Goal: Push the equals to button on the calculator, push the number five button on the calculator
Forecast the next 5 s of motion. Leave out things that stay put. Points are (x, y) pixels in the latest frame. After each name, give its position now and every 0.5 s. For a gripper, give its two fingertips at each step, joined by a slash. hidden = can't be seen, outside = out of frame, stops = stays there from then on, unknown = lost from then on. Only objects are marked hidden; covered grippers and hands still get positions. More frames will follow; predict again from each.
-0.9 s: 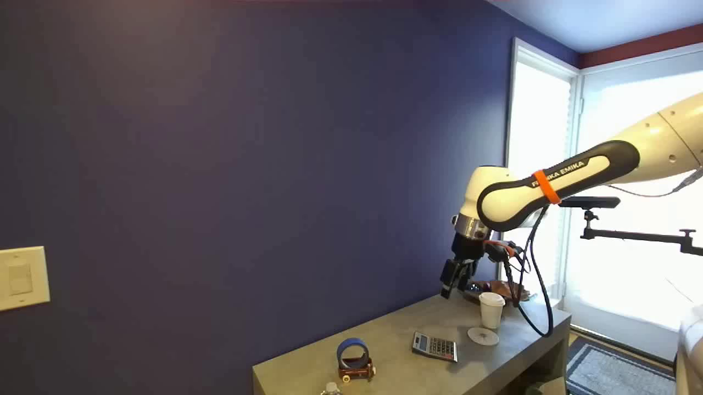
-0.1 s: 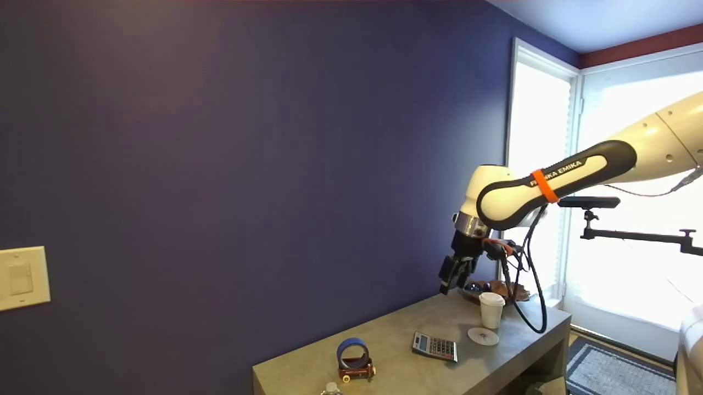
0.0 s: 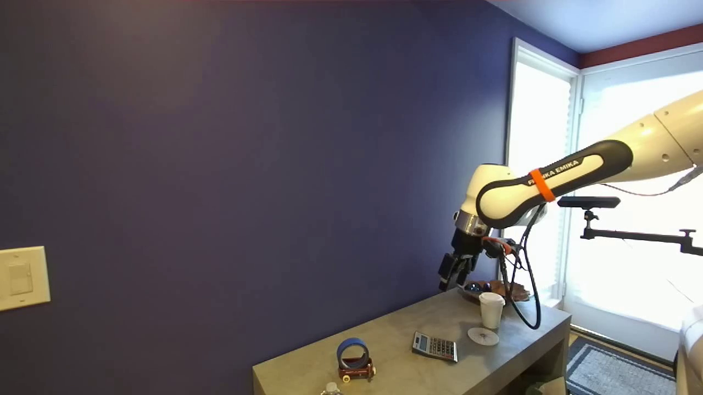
gripper: (459, 284)/(443, 290) (463, 282)/(448, 286) (460, 307)/(455, 309) (458, 321)/(458, 321) (452, 327)/(452, 327) (452, 329)/(452, 329) (446, 333)/(446, 333) (442, 335)/(441, 335) stops

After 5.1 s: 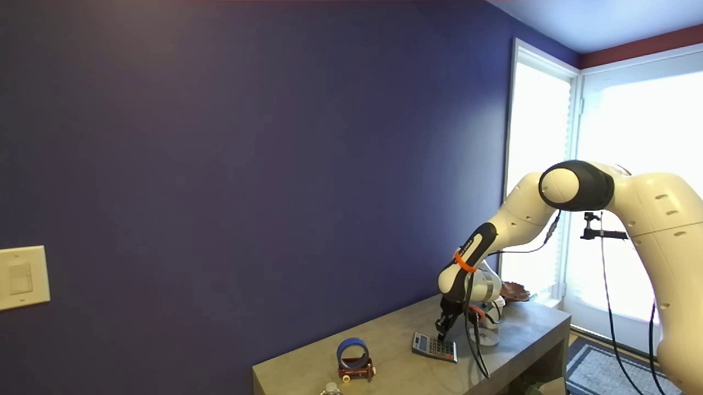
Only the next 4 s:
gripper: (441, 339)/(441, 339) (439, 337)/(439, 337) (442, 343)/(442, 343) (439, 344)/(439, 344) (439, 346)/(438, 346) (438, 347)/(438, 347) (438, 343)/(438, 344) (448, 327)/(446, 328) (478, 306)/(468, 313)

